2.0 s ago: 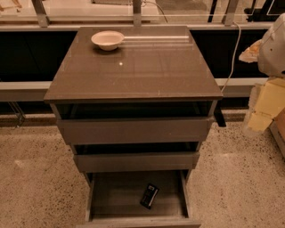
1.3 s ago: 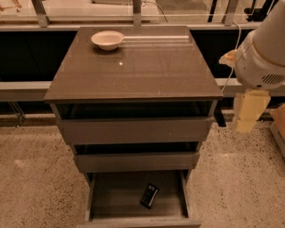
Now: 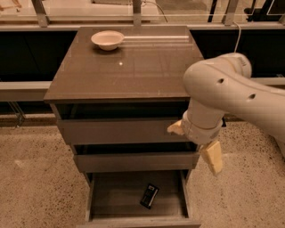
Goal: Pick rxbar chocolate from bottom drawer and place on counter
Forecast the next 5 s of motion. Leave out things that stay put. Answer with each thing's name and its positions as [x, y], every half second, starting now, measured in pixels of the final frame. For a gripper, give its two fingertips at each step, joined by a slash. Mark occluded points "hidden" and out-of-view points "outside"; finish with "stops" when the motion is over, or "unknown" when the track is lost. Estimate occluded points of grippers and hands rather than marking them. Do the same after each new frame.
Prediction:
robot gripper: [167, 130]/[216, 175] [164, 149]/[214, 187] [157, 154]/[208, 187] [148, 163]/[197, 190] [138, 173]/[184, 196] [136, 171]/[181, 195] [136, 171]/[180, 195] [136, 181]/[176, 197] [138, 186]/[175, 199] [139, 190]/[174, 204] [138, 193]/[172, 207]

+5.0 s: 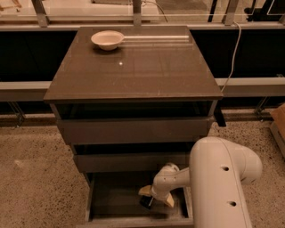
black chocolate RXBAR: [150, 196] [150, 196] [150, 196] [150, 196] [149, 196] [147, 195] [145, 195] [143, 191] [142, 187] [139, 181] [137, 172]
robot gripper: [138, 193]/[172, 207] [138, 194]/[168, 208] [138, 193]/[163, 205] [138, 193]/[160, 205] [138, 193]/[156, 204] [138, 194]/[153, 202] [138, 194]/[149, 201] [137, 190]/[146, 197] [136, 185]/[144, 192] [134, 180]/[142, 186] [132, 174]/[139, 177]

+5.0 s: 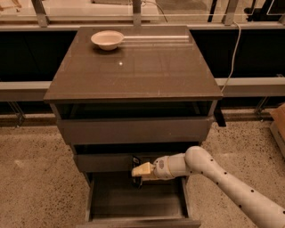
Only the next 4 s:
black chocolate RXBAR: [137, 172] [133, 157] [129, 142] [132, 136] [134, 129] [139, 112] [144, 89] [150, 73] [158, 61]
robot gripper: [132, 174]/[139, 177] [128, 158]/[135, 161] [124, 143]/[132, 146] [127, 136]/[135, 140] [130, 130]/[138, 135] [135, 113]/[143, 119] [140, 90]/[148, 97] [145, 72]/[155, 79] [153, 59]/[162, 67]

